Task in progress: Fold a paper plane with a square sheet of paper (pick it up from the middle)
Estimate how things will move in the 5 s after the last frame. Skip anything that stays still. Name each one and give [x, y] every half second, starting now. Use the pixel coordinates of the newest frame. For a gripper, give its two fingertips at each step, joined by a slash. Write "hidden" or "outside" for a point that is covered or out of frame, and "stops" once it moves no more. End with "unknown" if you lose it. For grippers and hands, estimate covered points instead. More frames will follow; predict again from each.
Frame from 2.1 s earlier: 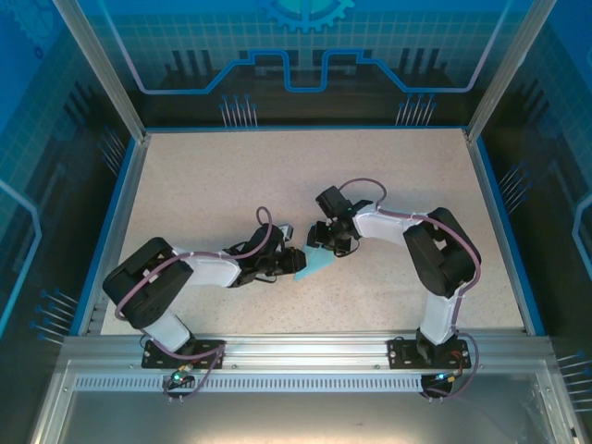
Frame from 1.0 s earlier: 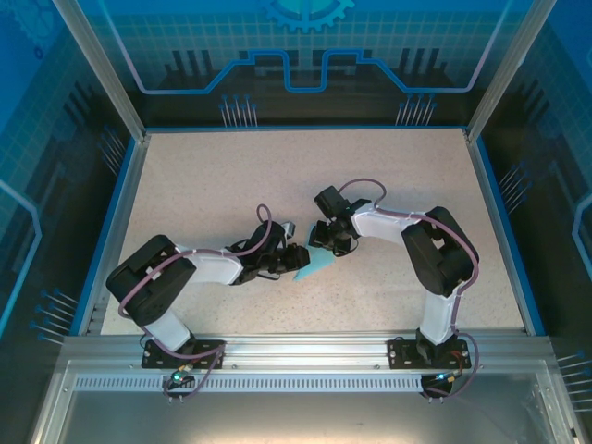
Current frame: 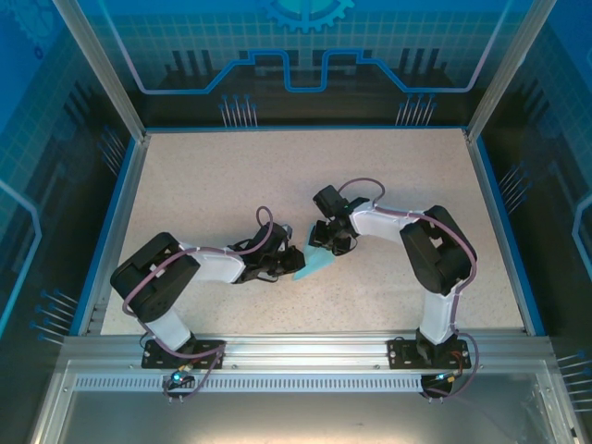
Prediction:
robot's right gripper: [318, 248]/[331, 252] [318, 248]/[331, 252] [318, 248]/[331, 252] [317, 248]/[331, 252] [316, 247]/[331, 251] [324, 235]/[341, 238] [312, 251]/[313, 251] [310, 258]/[311, 258] [318, 248]/[318, 249] [316, 238]/[317, 238] [312, 248]/[313, 248]

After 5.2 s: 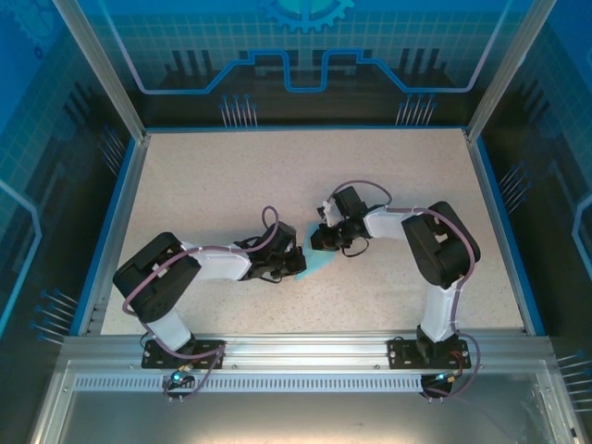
robot's left gripper: [302, 267]/[302, 267] [303, 267]/[303, 267] [303, 267]/[303, 267] [303, 267]/[303, 267] [301, 270]/[302, 270] [299, 276]/[302, 276] [296, 276]/[298, 276] [297, 273]/[298, 272] [293, 275]/[294, 275] [285, 278]/[286, 278] [294, 265]/[296, 264]
robot's right gripper: [312, 247]/[313, 247] [321, 232]/[322, 232] [337, 202]/[339, 202] [311, 244]/[312, 244] [309, 251]/[309, 251] stops

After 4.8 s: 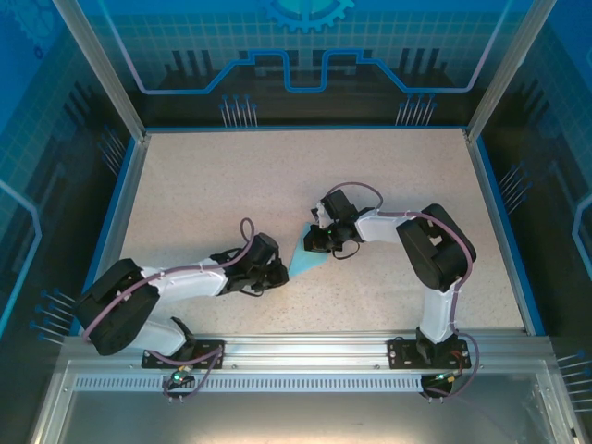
robot's left gripper: [283, 278]/[284, 277] [293, 269]/[294, 269] [291, 270]/[291, 270] [290, 270]/[290, 270] [290, 270]/[290, 270] [283, 275]/[284, 275] [286, 272]/[286, 272] [287, 276]/[287, 276] [287, 276]/[287, 276] stops
robot's right gripper: [306, 249]/[307, 249] [306, 249]/[307, 249] [306, 249]/[306, 249] [303, 249]/[303, 249] [298, 258]/[298, 258] [298, 259]/[298, 259] [298, 259]/[298, 259] [298, 259]/[298, 259] [293, 264]/[293, 264] stops

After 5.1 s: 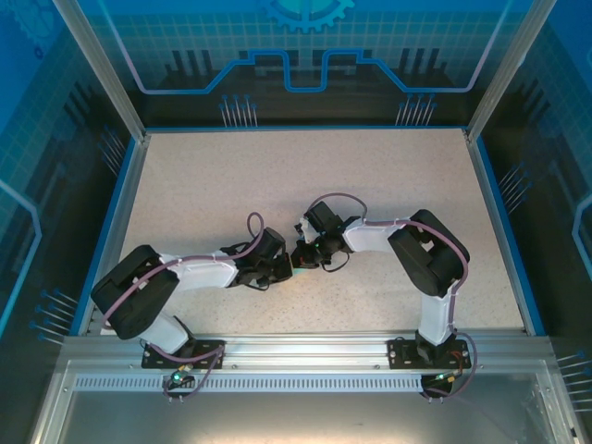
light blue folded paper: [311, 248] [311, 248] [311, 246] [310, 246] [309, 246] [308, 245] [307, 244] [307, 234] [309, 210] [305, 207] [303, 211]
robot's left gripper: [288, 273]/[288, 273] [288, 273]/[288, 273] [288, 272]/[288, 272] [284, 274]/[288, 273] [281, 252]/[294, 247] [279, 250]/[292, 245] [277, 249]/[291, 243] [269, 242]/[288, 231] [285, 229]/[296, 218] [296, 219]/[298, 214] [295, 216]/[295, 216]
robot's right gripper: [293, 267]/[293, 267] [297, 262]/[297, 262] [314, 238]/[314, 238] [332, 213]/[337, 214] [318, 232]/[331, 237] [305, 243]/[318, 248] [302, 239]/[309, 243] [302, 226]/[302, 226] [308, 202]/[308, 202] [303, 198]/[303, 199] [307, 201]/[310, 204]

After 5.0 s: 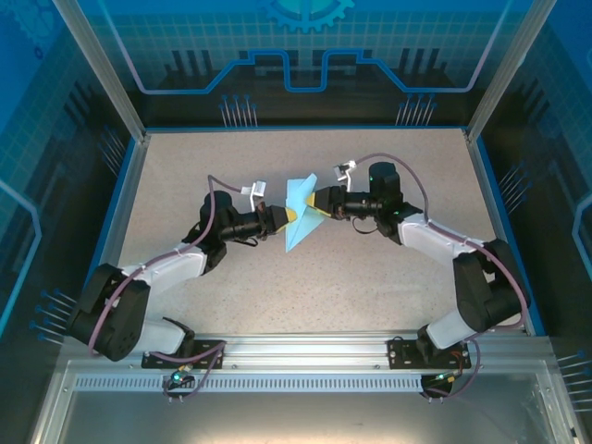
light blue folded paper: [303, 211] [266, 211] [253, 219] [261, 232] [267, 239] [268, 241] [267, 241] [273, 239] [282, 234] [282, 226] [280, 230]
robot's left gripper: [295, 216]/[295, 216] [269, 217]/[269, 217] [244, 230]/[245, 230] [257, 238]/[263, 240] [274, 227]/[296, 230] [227, 242]/[255, 232] [218, 253]/[242, 235] [227, 250]/[249, 232] [242, 249]/[259, 233] [265, 246]/[276, 236] [273, 237]/[278, 231]
robot's right gripper: [307, 201]/[310, 204] [332, 207]/[348, 211] [341, 215]/[361, 221] [343, 215]/[363, 222] [348, 218]/[368, 225] [275, 245]/[296, 237] [266, 255]/[276, 251] [269, 245]/[271, 244] [286, 237]/[286, 237] [288, 227]/[288, 227] [287, 230]/[287, 231]

